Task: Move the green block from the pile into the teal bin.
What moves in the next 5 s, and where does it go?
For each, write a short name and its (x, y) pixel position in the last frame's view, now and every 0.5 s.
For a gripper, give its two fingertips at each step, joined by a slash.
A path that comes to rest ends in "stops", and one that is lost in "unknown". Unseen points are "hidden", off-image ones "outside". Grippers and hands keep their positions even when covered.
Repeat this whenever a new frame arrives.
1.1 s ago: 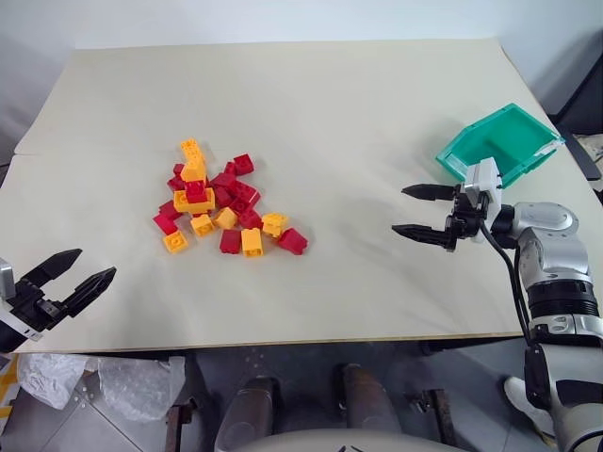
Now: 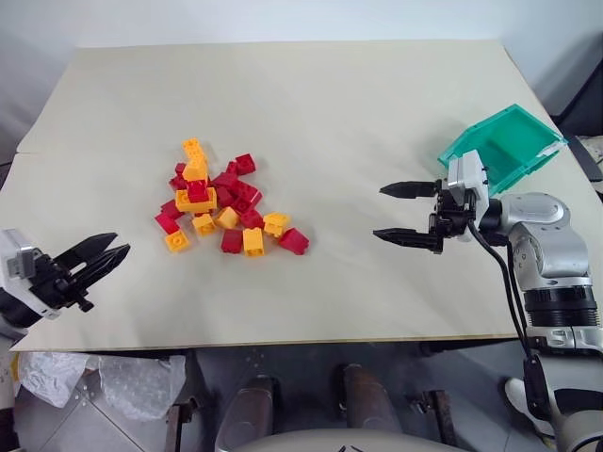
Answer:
green block: hidden hidden (188, 180) (188, 180) (188, 180) (188, 180) (188, 180) (191, 173) (194, 167) (203, 153) (264, 182)
small yellow block: (195, 169) (212, 152) (233, 131) (249, 122) (249, 122) (252, 121) stops
long yellow block: (196, 200) (183, 196) (166, 192) (159, 189) (155, 187) (157, 187) (157, 187) (160, 188) (162, 189) (164, 189) (167, 187)
red block: (197, 191) (192, 178) (182, 164) (175, 153) (173, 148) (176, 147) stops
red block: (202, 182) (206, 173) (211, 162) (212, 160) (208, 167) (211, 167) (211, 167) (213, 166) (215, 165) (218, 166) (221, 164)
red block: (178, 183) (176, 177) (170, 171) (167, 169) (167, 169) (167, 169) (167, 169) hidden hidden (170, 168) (174, 167)
left gripper: (117, 234)/(130, 245) (149, 208)/(155, 213) (161, 184)/(167, 187) (153, 189)/(162, 192) (134, 218)/(149, 224) (122, 191)/(155, 205) (141, 163)/(181, 179) (161, 160)/(191, 176) (180, 157)/(201, 172) (199, 146)/(216, 162) (255, 163)/(267, 187)
right gripper: (379, 190)/(372, 232) (367, 188)/(360, 230) (363, 186)/(354, 227) (360, 178)/(351, 220) (357, 171)/(349, 213) (354, 170)/(346, 211) (351, 169)/(343, 209) (355, 169)/(347, 209) (359, 169)/(351, 210) (378, 172)/(367, 213) (401, 175)/(385, 214)

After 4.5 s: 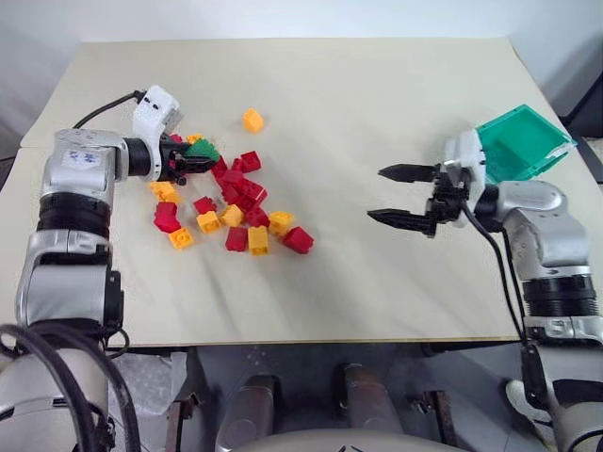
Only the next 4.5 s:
green block: (203, 153) (264, 182) (325, 211) (374, 234) (371, 232) (368, 231) (404, 199) (448, 160) (480, 136) hidden
red block: (176, 147) (180, 145) (184, 144) (187, 142) (184, 143) (181, 144) (181, 144) (181, 144) (174, 146) (167, 148)
red block: (218, 166) (221, 164) (224, 163) hidden hidden (220, 163) (220, 163) (220, 163) hidden (205, 166)
red block: hidden hidden hidden (204, 161) (200, 162) (197, 163) hidden hidden (190, 164) (183, 166)
left gripper: (199, 146)/(216, 162) (255, 163)/(267, 187) (311, 181)/(318, 211) (342, 167)/(347, 205) (280, 185)/(288, 230) (218, 203)/(230, 255) (241, 185)/(259, 232) (273, 157)/(297, 201) (300, 144)/(322, 186) (288, 149)/(309, 188)
right gripper: (378, 172)/(367, 213) (401, 175)/(385, 214) (424, 177)/(404, 216) (454, 186)/(432, 224) (420, 199)/(401, 234) (385, 211)/(371, 244) (410, 186)/(396, 211) (453, 153)/(438, 169) (483, 117)/(461, 141) (469, 117)/(434, 143)

